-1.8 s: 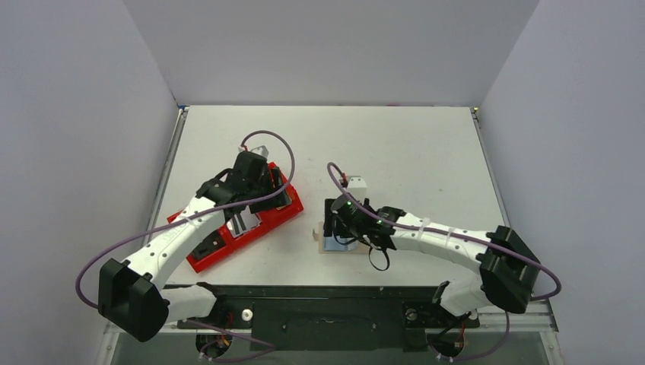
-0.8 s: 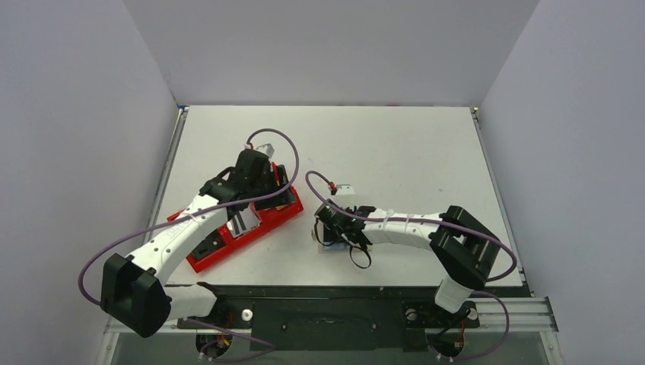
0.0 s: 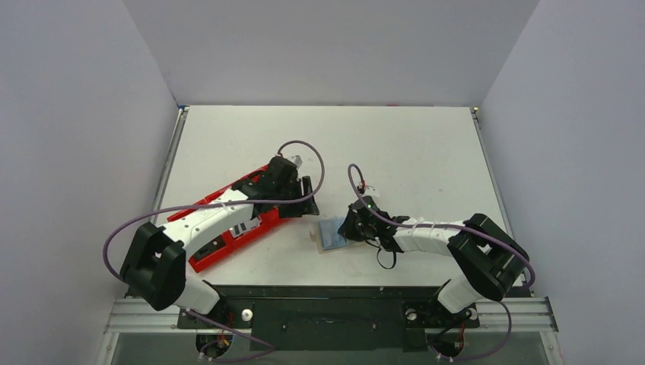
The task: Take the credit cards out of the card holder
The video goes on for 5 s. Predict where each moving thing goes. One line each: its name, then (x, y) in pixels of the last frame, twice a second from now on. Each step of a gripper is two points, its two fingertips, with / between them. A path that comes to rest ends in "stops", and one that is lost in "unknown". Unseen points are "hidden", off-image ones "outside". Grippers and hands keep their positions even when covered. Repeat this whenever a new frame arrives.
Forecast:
robot's left gripper: (303, 214)/(317, 212) (321, 223)/(333, 221) (327, 224)/(339, 221) (330, 226)/(341, 224) (333, 225)/(343, 223) (335, 225)/(345, 222) (342, 226)/(350, 224) (350, 223)/(358, 221) (359, 224)/(366, 223) (363, 222)/(375, 220) (329, 191)/(343, 186)
robot's right gripper: (339, 231)/(339, 231) (339, 231)/(339, 231) (338, 231)/(338, 231) (339, 231)/(339, 231) (341, 228)/(346, 230) (342, 234)/(350, 237) (344, 228)/(355, 229) (355, 227)/(366, 229) (359, 228)/(370, 230) (358, 227)/(369, 228) (337, 228)/(347, 227)

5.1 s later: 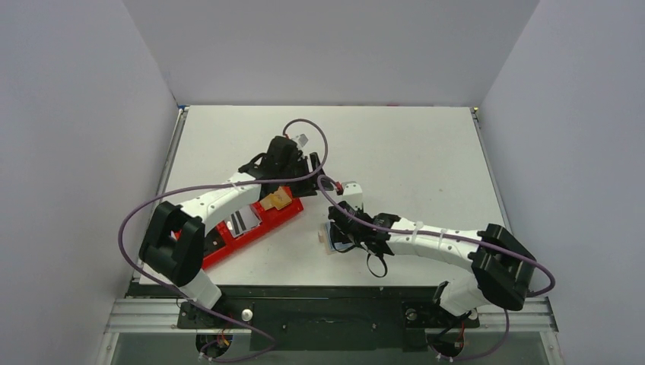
robot's left gripper: (318, 192)/(332, 187) (306, 205)/(320, 200) (312, 216)/(325, 212) (328, 224)/(342, 221) (334, 226)/(345, 224) (341, 227)/(341, 227) (335, 226)/(335, 226) (345, 224)/(348, 224) (354, 230)/(359, 229) (349, 220)/(355, 219) (320, 227)/(325, 226)
robot's right gripper: (334, 230)/(345, 229) (336, 236)/(342, 235) (339, 235)/(339, 235) (342, 236)/(342, 236) (343, 234)/(343, 234) (342, 232)/(349, 236) (349, 234)/(351, 234) (357, 233)/(358, 234) (365, 231)/(366, 231) (357, 227)/(360, 228) (334, 232)/(338, 233)

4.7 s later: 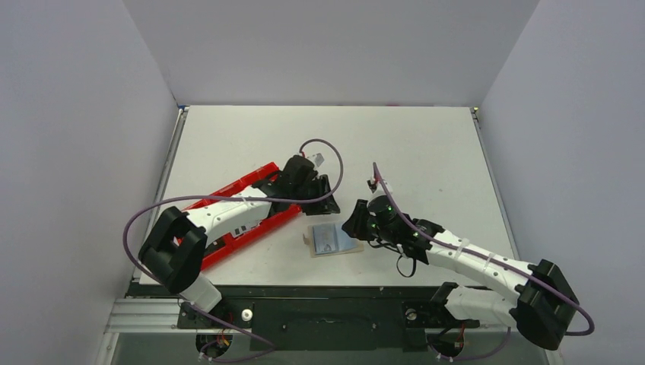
robot's left gripper: (332, 212)/(339, 210) (320, 228)/(322, 228) (319, 230)/(321, 230) stops
robot's right gripper: (343, 227)/(347, 227) (329, 234)/(333, 235) (330, 233)/(334, 234) (332, 237)/(335, 238) (331, 237)/(335, 238) (333, 236)/(336, 237) (336, 234)/(338, 235) stops

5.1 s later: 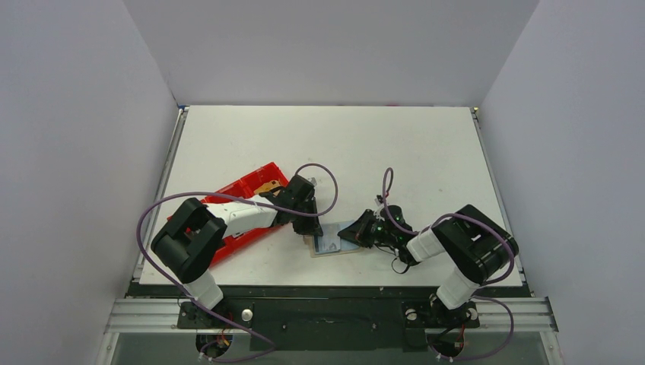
silver credit card: (333, 238) (339, 237) (346, 234) (348, 228) (340, 213) (330, 198) (324, 195) (292, 197) (254, 207) (244, 217) (243, 220)
robot's left gripper: (322, 233)/(322, 233) (322, 233)/(322, 233) (321, 233)/(321, 233) (327, 222)/(329, 221) (319, 202)/(328, 199) (318, 197)/(324, 193) (325, 193)/(325, 193) (298, 194)/(298, 194) (233, 209)/(233, 209) (232, 217)/(232, 217) (228, 216)/(240, 212)
robot's right gripper: (339, 234)/(339, 234) (345, 233)/(345, 233) (353, 230)/(353, 230) (355, 223)/(355, 223) (349, 212)/(349, 212) (339, 189)/(339, 189) (334, 190)/(334, 191) (343, 186)/(357, 195) (353, 197)/(371, 204) (354, 199)/(372, 204) (352, 205)/(371, 209)

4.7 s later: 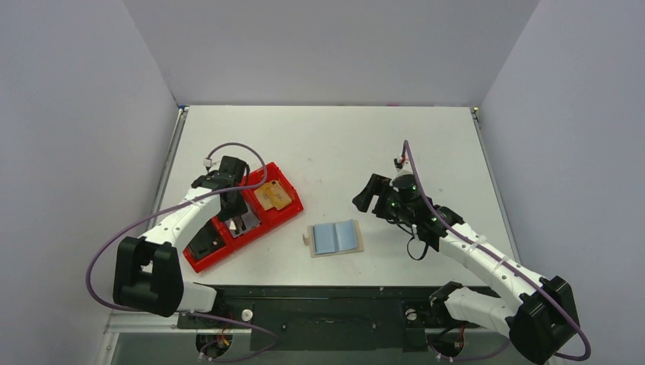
robot's left gripper: (229, 218)/(237, 215) (232, 207)/(245, 202) (257, 195)/(272, 190) (278, 199)/(291, 195) (278, 201)/(291, 196) (280, 204)/(294, 199) (301, 221)/(315, 217) (309, 232)/(323, 229) (313, 237)/(327, 234) (320, 237)/(322, 236) (321, 236)/(322, 236)
robot's right gripper: (354, 200)/(372, 205) (349, 210)/(369, 214) (323, 226)/(343, 225) (317, 236)/(335, 234) (319, 238)/(330, 237) (327, 234)/(327, 234) (326, 234)/(326, 234) (325, 233)/(325, 233) (325, 233)/(325, 233) (323, 230)/(328, 232) (329, 225)/(340, 230)

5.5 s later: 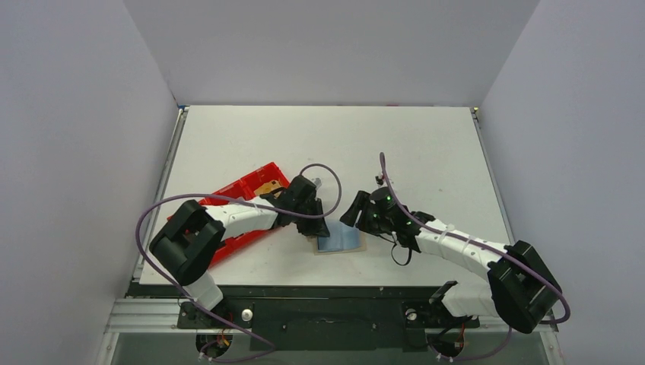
robot's left gripper: (328, 235)/(329, 234) (346, 227)/(347, 227) (323, 215)/(327, 214) (295, 202)/(300, 201) (293, 206)/(298, 204) (296, 208)/(301, 206) (317, 226)/(322, 225) (323, 224)/(332, 222) (330, 222)/(330, 222) (330, 222)/(330, 222) (335, 219)/(335, 219)
robot's right gripper: (342, 219)/(354, 224) (353, 219)/(365, 223) (336, 226)/(350, 227) (320, 235)/(337, 233) (320, 238)/(334, 236) (329, 234)/(331, 234) (327, 232)/(327, 232) (327, 233)/(327, 233) (328, 233)/(328, 233) (327, 225)/(337, 227) (337, 223)/(348, 225)

